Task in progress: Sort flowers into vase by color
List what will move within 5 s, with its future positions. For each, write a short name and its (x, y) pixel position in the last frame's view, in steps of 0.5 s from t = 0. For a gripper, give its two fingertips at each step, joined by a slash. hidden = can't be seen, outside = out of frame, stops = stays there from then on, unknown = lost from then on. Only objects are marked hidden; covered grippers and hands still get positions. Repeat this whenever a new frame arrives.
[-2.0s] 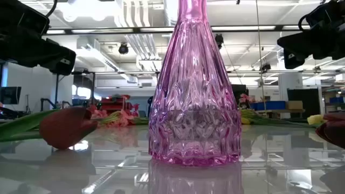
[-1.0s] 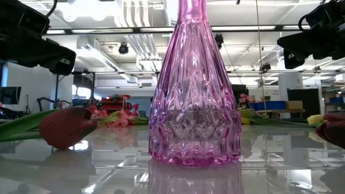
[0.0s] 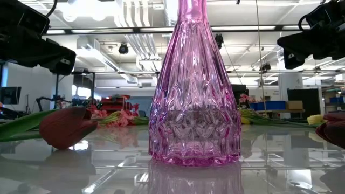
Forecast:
pink blossom bunch: (254, 114) (254, 114) (254, 114) (254, 114) (254, 114) (254, 114) (254, 114) (253, 113) (237, 89) (227, 116) (226, 117)
robot's right gripper: (280, 53)/(280, 53) (280, 53)/(280, 53) (280, 53)/(280, 53) (265, 53)/(265, 54) (260, 78)/(260, 79) (259, 100)/(265, 101) (272, 119)/(281, 118) (275, 130)/(278, 129) (253, 97)/(253, 97) (267, 122)/(269, 122) (239, 120)/(249, 121)

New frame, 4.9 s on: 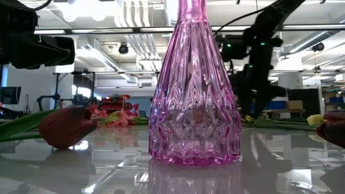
pink blossom bunch: (226, 117) (225, 117) hidden hidden hidden hidden (158, 11) (160, 15) (160, 20) (160, 24) (160, 26)
pink blossom bunch: (107, 118) (107, 118) (107, 118) (107, 118) (107, 118) (107, 118) (107, 118) (107, 118) (105, 118) (103, 118) (96, 98)
robot's left gripper: (63, 56)/(60, 56) (66, 57)/(63, 57) (77, 57)/(74, 56) (78, 50)/(76, 48) (81, 25)/(79, 21) (87, 42)/(86, 39) (63, 73)/(65, 69) (50, 91)/(54, 88) (53, 109)/(61, 108) (50, 127)/(58, 130) (69, 112)/(69, 112)
robot's right gripper: (243, 120)/(253, 122) (242, 135)/(249, 134) (221, 104)/(221, 105) (186, 24)/(186, 24) outside (169, 8)/(169, 8) (171, 13)/(174, 20) (199, 9)/(201, 18) outside outside outside

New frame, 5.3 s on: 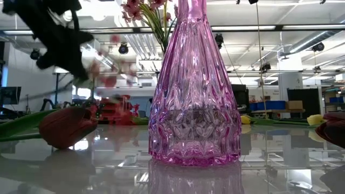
pink blossom bunch: (91, 79) (96, 8) hidden hidden hidden hidden hidden hidden (175, 6) (172, 12) (168, 19)
robot's left gripper: (86, 77)/(86, 77) outside outside outside outside outside outside outside (80, 30)/(79, 19) (88, 43)/(85, 29) (64, 66)/(61, 52)
robot's right gripper: outside outside outside outside outside outside outside (183, 12)/(183, 12) (175, 24)/(176, 24) (173, 28)/(173, 28) (170, 38)/(170, 38)

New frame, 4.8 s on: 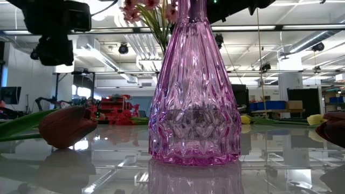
pink blossom bunch: (170, 17) (164, 23) stops
robot's left gripper: (68, 63)/(66, 49) (58, 71)/(54, 57) (62, 73)/(59, 60) (68, 73)/(65, 62) (67, 75)/(64, 64) (67, 75)/(64, 63) (67, 74)/(64, 63) (65, 74)/(62, 63) outside outside outside
robot's right gripper: (171, 34)/(171, 34) (169, 42)/(169, 42) (171, 52)/(172, 52) (175, 46)/(179, 50) (181, 46)/(186, 52) (174, 45)/(178, 49) (173, 54)/(173, 54) (172, 59)/(172, 60) (189, 52)/(191, 57) (253, 69)/(259, 74) (329, 114)/(342, 112)

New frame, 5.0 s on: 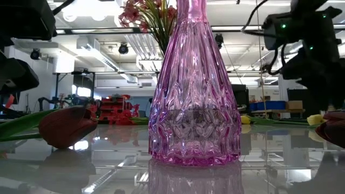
pink blossom bunch: (158, 28) (158, 28) (158, 28) (158, 28) (158, 28) (158, 28) (159, 28) (160, 27) (160, 25) (159, 22) (159, 19)
pink blossom bunch: (163, 25) (163, 25) (163, 25) (163, 25) (163, 25) (163, 25) (163, 25) (164, 25) (164, 25) (163, 21) (165, 18)
yellow tulip: (327, 121) (327, 121) (313, 121) hidden hidden hidden hidden hidden hidden (176, 16) hidden
robot's left gripper: outside (33, 107)/(17, 94) (35, 100)/(19, 86) (108, 71)/(107, 63) (132, 70)/(136, 60) (140, 78)/(145, 67) (154, 84)/(161, 75) (162, 81)/(169, 73) (156, 83)/(162, 76) (145, 71)/(150, 63) (140, 74)/(145, 67)
robot's right gripper: (329, 114)/(342, 112) (329, 125)/(338, 124) (315, 126)/(315, 126) (220, 39)/(220, 39) outside outside outside (181, 1)/(181, 1) (177, 26)/(178, 26) (172, 38)/(172, 39) (172, 12)/(175, 19)

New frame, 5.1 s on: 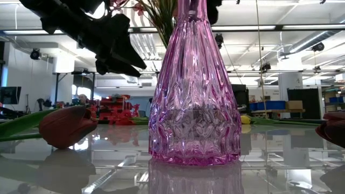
pink blossom bunch: (165, 17) (165, 17) (165, 17) (165, 17) (166, 18) (169, 19) (172, 19) stops
robot's left gripper: (139, 74)/(144, 67) (132, 78)/(136, 70) (146, 87)/(151, 79) (132, 88)/(135, 82) (123, 87)/(125, 82) (114, 90)/(115, 84) (105, 93)/(107, 88) (117, 69)/(118, 61) (111, 37)/(111, 27) (104, 36)/(106, 25) (105, 40)/(107, 30)
robot's right gripper: (175, 9)/(178, 18) (206, 3)/(207, 14) (211, 52)/(212, 59) (185, 103)/(193, 108) (182, 114)/(194, 113) (185, 115)/(196, 113) (226, 95)/(233, 94) (259, 108)/(270, 107) (268, 116)/(280, 115) (265, 125)/(273, 123) (262, 127)/(265, 126)

